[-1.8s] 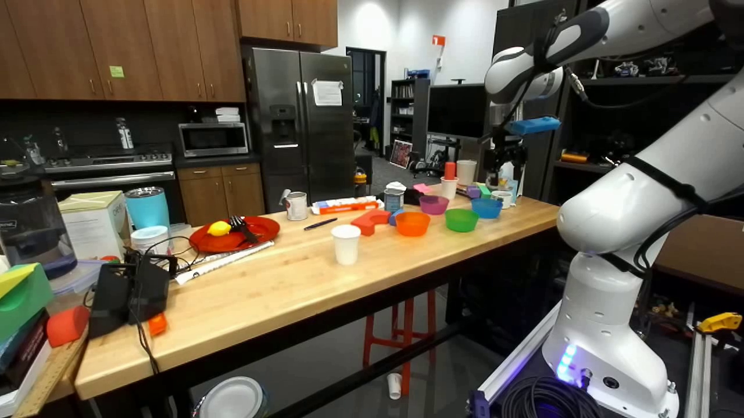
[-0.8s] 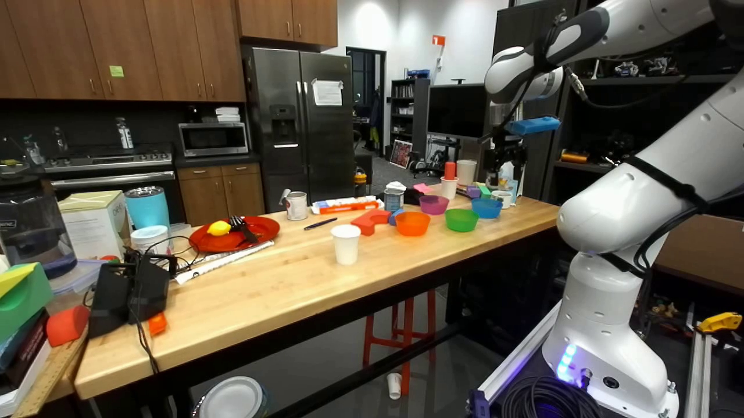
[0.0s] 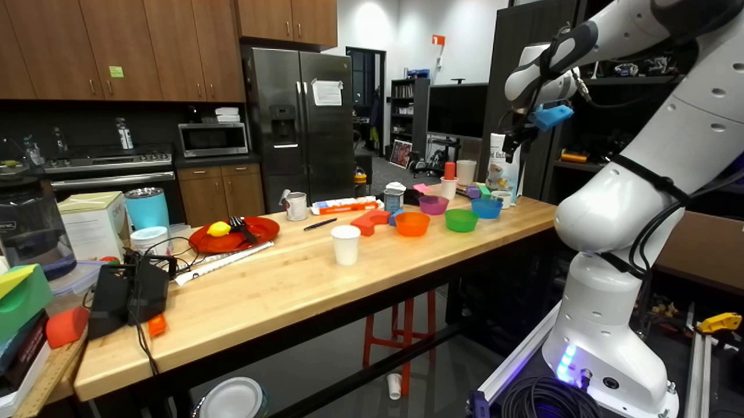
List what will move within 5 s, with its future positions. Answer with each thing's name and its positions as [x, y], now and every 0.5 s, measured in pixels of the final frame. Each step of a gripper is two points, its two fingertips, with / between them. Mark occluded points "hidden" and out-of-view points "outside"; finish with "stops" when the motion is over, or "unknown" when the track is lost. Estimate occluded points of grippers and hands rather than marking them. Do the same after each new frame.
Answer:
gripper: [525, 153]/[509, 163] [525, 163]/[514, 172] [521, 187]/[513, 195] [522, 189]/[513, 197] [511, 179]/[503, 185] [500, 178]/[495, 185] [495, 185]/[492, 192] [490, 190]/[489, 198] [486, 194]/[485, 201] [485, 197]/[485, 204] [485, 201]/[485, 203]

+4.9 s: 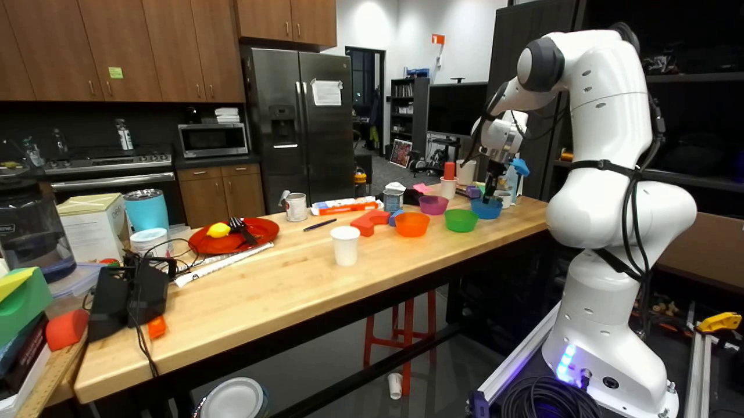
blue plastic bowl: [486, 208] [488, 199] [491, 189] [485, 173] [483, 161] [491, 150] [480, 145] [456, 133] [436, 134] [429, 155] [430, 170]
gripper: [485, 200]/[485, 203] [486, 197]/[486, 197] [490, 177]/[490, 177] [484, 162]/[484, 163] [481, 147]/[481, 148] [492, 137]/[493, 137] [482, 134]/[482, 134] [455, 115]/[456, 116] [432, 117]/[432, 118] [428, 143]/[429, 143] [423, 156]/[423, 156]

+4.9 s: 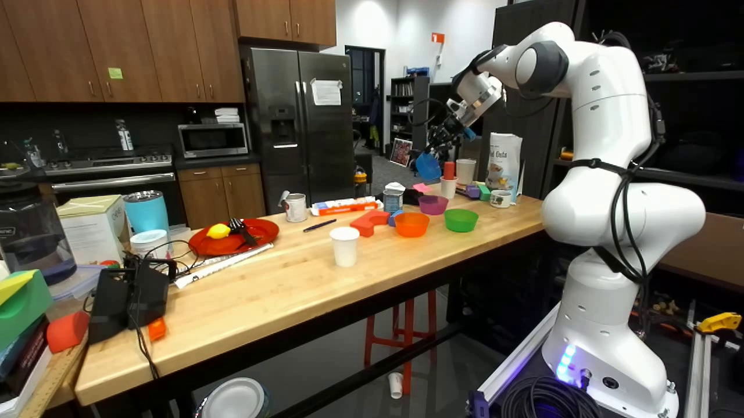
blue plastic bowl: [428, 167] [437, 179] [442, 188] [439, 191] [438, 194] [435, 201] stops
gripper: [424, 152]/[425, 153] [428, 166]/[429, 167] [435, 174]/[436, 174] [432, 178]/[432, 179] [431, 177]/[434, 179] [429, 173]/[440, 180] [429, 171]/[445, 181] [427, 175]/[444, 184] [430, 176]/[447, 184] stops

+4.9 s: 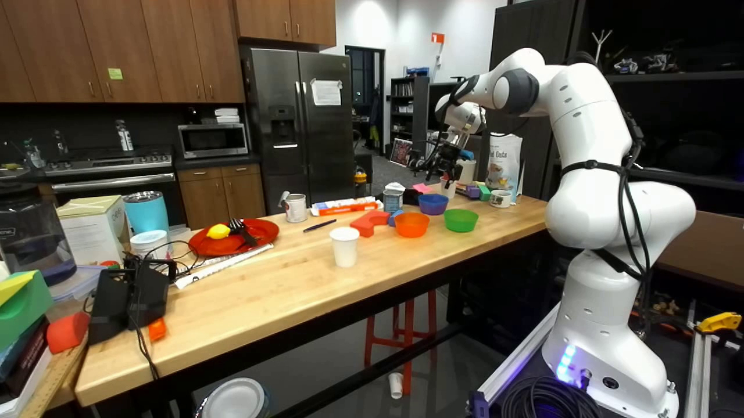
blue plastic bowl: [434, 203] [434, 203] [434, 202] [433, 201] [431, 203] [431, 202] [434, 200] [437, 198] [439, 186] [443, 177] [449, 176]
purple plastic bowl: [434, 204] [434, 204] [434, 203] [433, 203] [431, 204] [431, 204] [434, 202] [437, 200] [439, 188] [443, 180] [449, 178]
gripper: [428, 181]/[445, 188] [426, 190]/[443, 195] [424, 194]/[439, 198] [425, 196]/[435, 199] [424, 192]/[438, 195] [424, 197]/[436, 199] [426, 204]/[430, 204] [427, 197]/[428, 197] [427, 183]/[428, 184] [431, 174]/[432, 174] [435, 172]/[436, 172]

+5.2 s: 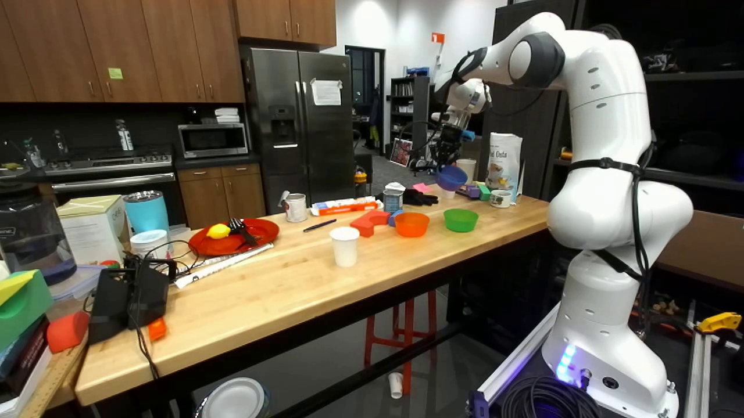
blue plastic bowl: [451, 176] [456, 186] [460, 195] [462, 205] [459, 204] [457, 203] [460, 201] stops
purple plastic bowl: [451, 179] [456, 189] [460, 199] [461, 208] [459, 206] [456, 206] [459, 204] [463, 202] stops
gripper: [436, 173]/[438, 173] [442, 181]/[444, 181] [444, 191]/[445, 192] [447, 202]/[448, 203] [444, 200]/[445, 201] [442, 202]/[443, 202] [446, 198]/[448, 199] [450, 198]/[451, 198] [454, 205]/[455, 205] stops

